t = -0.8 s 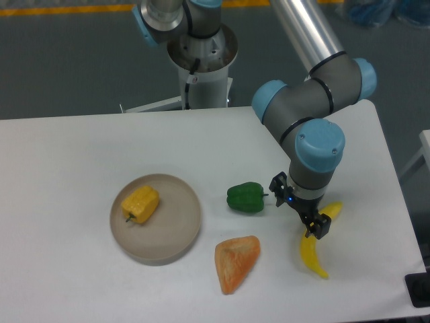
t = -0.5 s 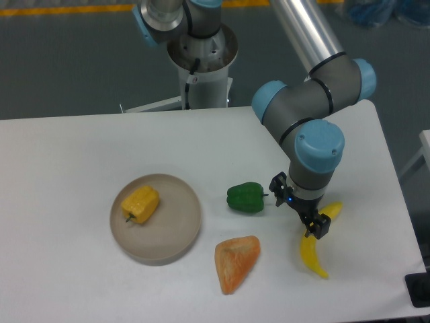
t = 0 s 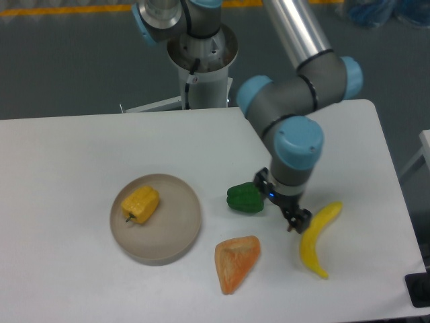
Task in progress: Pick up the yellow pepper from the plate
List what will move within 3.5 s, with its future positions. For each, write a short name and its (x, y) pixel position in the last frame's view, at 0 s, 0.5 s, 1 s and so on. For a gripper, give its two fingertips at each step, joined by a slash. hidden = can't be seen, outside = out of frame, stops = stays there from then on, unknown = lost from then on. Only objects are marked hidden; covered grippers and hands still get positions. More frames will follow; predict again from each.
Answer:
yellow bell pepper: (140, 205) (140, 205) (140, 205) (139, 206) (135, 208) (206, 213) (273, 215) (300, 209)
gripper: (293, 228)/(266, 201) (214, 213)/(187, 189) (160, 204)/(132, 185) (155, 204)/(126, 187) (142, 207)/(138, 204) (203, 215)/(203, 215) (282, 211)/(282, 211) (307, 205)/(306, 205)

